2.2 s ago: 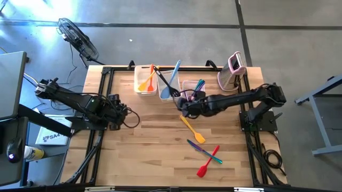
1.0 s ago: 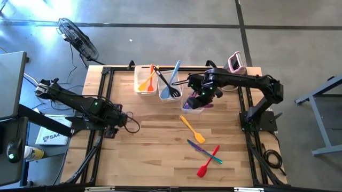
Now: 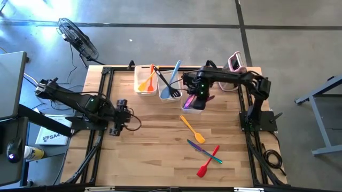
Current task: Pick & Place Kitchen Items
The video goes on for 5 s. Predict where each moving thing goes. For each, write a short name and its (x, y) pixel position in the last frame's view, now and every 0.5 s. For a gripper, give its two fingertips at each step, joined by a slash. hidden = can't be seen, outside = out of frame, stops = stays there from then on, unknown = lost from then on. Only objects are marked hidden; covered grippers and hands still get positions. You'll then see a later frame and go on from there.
iridescent knife: (201, 102) (201, 101) (198, 100) (196, 100) (192, 95) stops
robot's left gripper: (130, 115)/(128, 126) (140, 113)/(138, 124) (143, 113)/(141, 124) (143, 113)/(141, 124) (143, 113)/(141, 124) (143, 113)/(141, 124) (143, 113)/(141, 124) (143, 114)/(141, 125) (146, 117)/(144, 127) (143, 131)/(138, 141) (144, 131)/(139, 141)
robot's right gripper: (204, 103)/(204, 103) (203, 102)/(203, 102) (198, 103)/(198, 103) (195, 102)/(195, 102) (190, 96)/(189, 96) (192, 93)/(192, 93) (191, 95)/(191, 93) (193, 89)/(191, 83) (194, 82)/(193, 77) (194, 127)/(197, 121) (193, 140)/(197, 136)

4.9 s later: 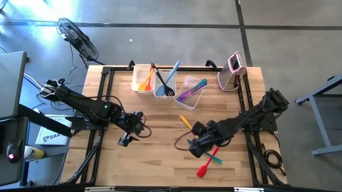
yellow spatula: (193, 130) (193, 130) (193, 130) (193, 130) (193, 131) (193, 129) (194, 126) (192, 121) (186, 116) (175, 111) (171, 105)
robot's left gripper: (144, 131)/(139, 141) (145, 131)/(140, 141) (146, 131)/(141, 141) (147, 131)/(141, 140) (147, 130)/(141, 140) (147, 130)/(141, 140) (150, 120)/(147, 130) (160, 107)/(160, 118) (168, 101)/(164, 114) (172, 101)/(169, 114) (172, 95)/(171, 108)
robot's right gripper: (195, 140)/(199, 135) (196, 138)/(201, 134) (196, 138)/(201, 134) (196, 139)/(200, 135) (198, 139)/(199, 139) (199, 138)/(199, 137) (201, 134)/(201, 134) (192, 122)/(192, 122) (188, 116)/(188, 115) (178, 110)/(179, 110) (176, 105)/(176, 105)

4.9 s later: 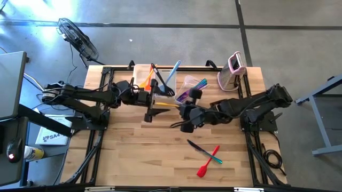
yellow spatula: (172, 106) (171, 104) (170, 101) (151, 85) (135, 55) (142, 68) (147, 76) stops
robot's left gripper: (172, 96)/(170, 110) (172, 99)/(171, 104) (172, 99)/(172, 100) (165, 82)/(165, 83) (139, 60)/(139, 60) (146, 69)/(147, 70) (148, 75)/(148, 75) (148, 78)/(149, 79) (147, 80)/(150, 83) (141, 79)/(146, 82) (142, 90)/(147, 95)
robot's right gripper: (176, 106)/(176, 105) (176, 105)/(176, 105) (176, 105)/(177, 100) (193, 89)/(200, 83) (199, 90)/(206, 83) (199, 93)/(205, 86) (200, 95)/(206, 89) (200, 95)/(206, 89) (200, 97)/(206, 90) (203, 124)/(206, 116) (208, 145)/(209, 137)

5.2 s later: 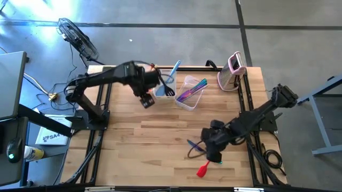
iridescent knife: (205, 151) (205, 151) (205, 151) (205, 151) (205, 151) (204, 154) (204, 151) (204, 151) (204, 143) (205, 135) (205, 110)
robot's left gripper: (143, 94)/(147, 100) (139, 110)/(143, 118) (134, 126)/(138, 134) (129, 137)/(132, 145) (127, 142)/(130, 150) (128, 141)/(131, 149) (128, 140)/(131, 149) (129, 140)/(132, 148) (129, 140)/(132, 148) (129, 140)/(131, 149) (139, 137)/(138, 146)
robot's right gripper: (205, 149)/(207, 140) (205, 164)/(207, 155) (206, 164)/(209, 156) (203, 160)/(205, 154) (206, 156)/(208, 151) (205, 158)/(207, 153) (208, 152)/(208, 152) (207, 152)/(208, 151) (207, 153)/(207, 152) (210, 146)/(211, 145) (209, 114)/(209, 113)

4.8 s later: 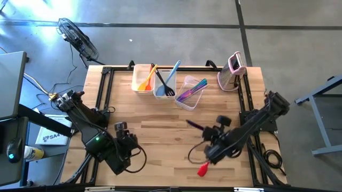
iridescent knife: (205, 130) (205, 92) (207, 74) (207, 68) (205, 74) (201, 80) (197, 86) (193, 90) stops
robot's left gripper: (133, 137)/(134, 146) (154, 133)/(152, 142) (153, 107)/(153, 115) (142, 88)/(144, 96) (139, 83)/(141, 90) (139, 83)/(141, 90) (139, 84)/(141, 91) (139, 84)/(141, 91) (139, 84)/(141, 91) (139, 93)/(142, 100) (152, 109)/(156, 116)
robot's right gripper: (210, 131)/(210, 130) (210, 92)/(210, 91) (214, 72)/(214, 71) (213, 65)/(213, 64) (208, 71)/(208, 70) (210, 81)/(209, 80) (199, 88)/(199, 88) (196, 90)/(196, 89) (197, 93)/(193, 89) (199, 91)/(194, 86) (214, 136)/(210, 128)

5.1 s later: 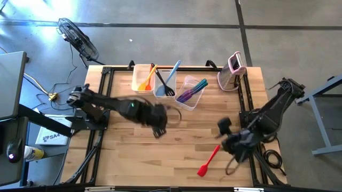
robot's left gripper: (157, 116)/(162, 123) (184, 150)/(187, 158) (186, 160)/(189, 168) (186, 159)/(189, 167) (184, 159)/(186, 167) (183, 162)/(186, 170) (183, 161)/(186, 169) (183, 160)/(186, 168) (183, 160)/(186, 168) (183, 161)/(186, 169) (187, 158)/(190, 165)
robot's right gripper: (219, 147)/(215, 138) (232, 168)/(226, 159) (227, 176)/(220, 169) (219, 176)/(211, 169) (209, 174)/(202, 167) (209, 170)/(203, 163) (209, 172)/(203, 165) (208, 173)/(202, 167) (206, 170)/(203, 167) (204, 168)/(202, 166) (209, 174)/(207, 172)

